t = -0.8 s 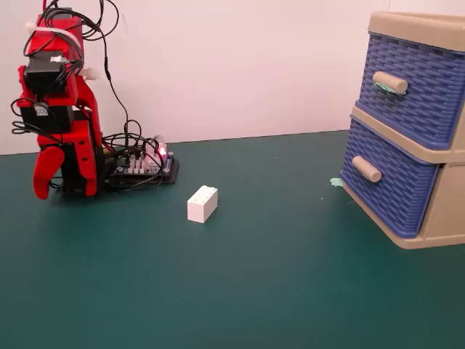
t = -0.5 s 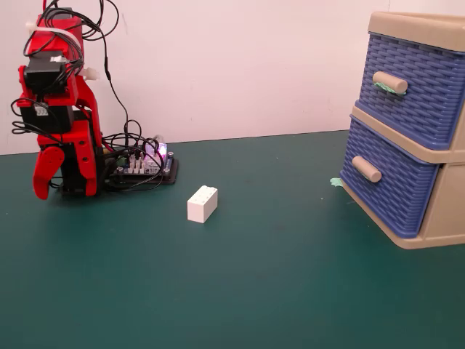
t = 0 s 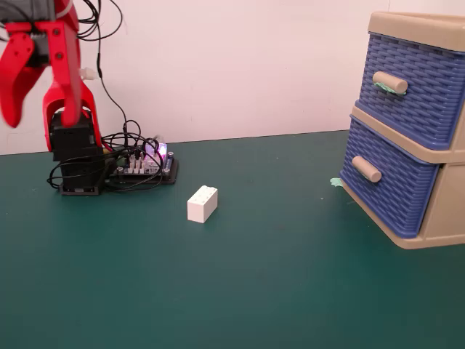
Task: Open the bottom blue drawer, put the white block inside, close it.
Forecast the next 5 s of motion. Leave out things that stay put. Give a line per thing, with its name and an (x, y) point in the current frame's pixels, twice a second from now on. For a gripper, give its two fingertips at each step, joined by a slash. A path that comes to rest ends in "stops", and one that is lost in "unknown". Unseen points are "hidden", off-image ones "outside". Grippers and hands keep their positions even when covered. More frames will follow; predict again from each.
white block: (203, 204) (203, 204) (203, 204) (203, 204) (203, 204) (200, 204) (198, 204) (198, 204) (196, 204) (193, 203) (244, 154)
blue drawer: (426, 168) (426, 168) (426, 168) (426, 168) (428, 168) (386, 172) (361, 174) stops
gripper: (39, 134)/(81, 131) (283, 132)/(298, 102) (335, 152)/(334, 123) (369, 163)/(366, 135) (368, 155)/(368, 147) (327, 161)/(328, 153) (295, 159)/(302, 140) (199, 149)/(227, 137) (200, 199)/(229, 197) (203, 203)/(213, 203) (227, 140)/(238, 137)

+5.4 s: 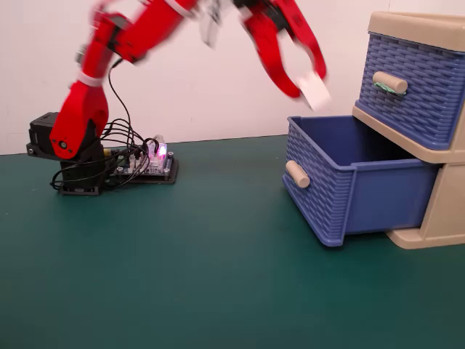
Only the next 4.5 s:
white block: (313, 91) (332, 119) hidden hidden hidden hidden hidden hidden hidden hidden
blue drawer: (361, 174) (361, 174) (361, 174) (374, 173) (405, 170) (424, 168) stops
gripper: (333, 88)/(342, 80) (339, 96)/(357, 76) (276, 123)/(302, 108) (296, 164)/(320, 150) (366, 167)/(382, 143) (265, 39)/(290, 11) (52, 145)/(93, 141) (54, 208)/(87, 205) (54, 208)/(87, 205) (48, 206)/(81, 205)

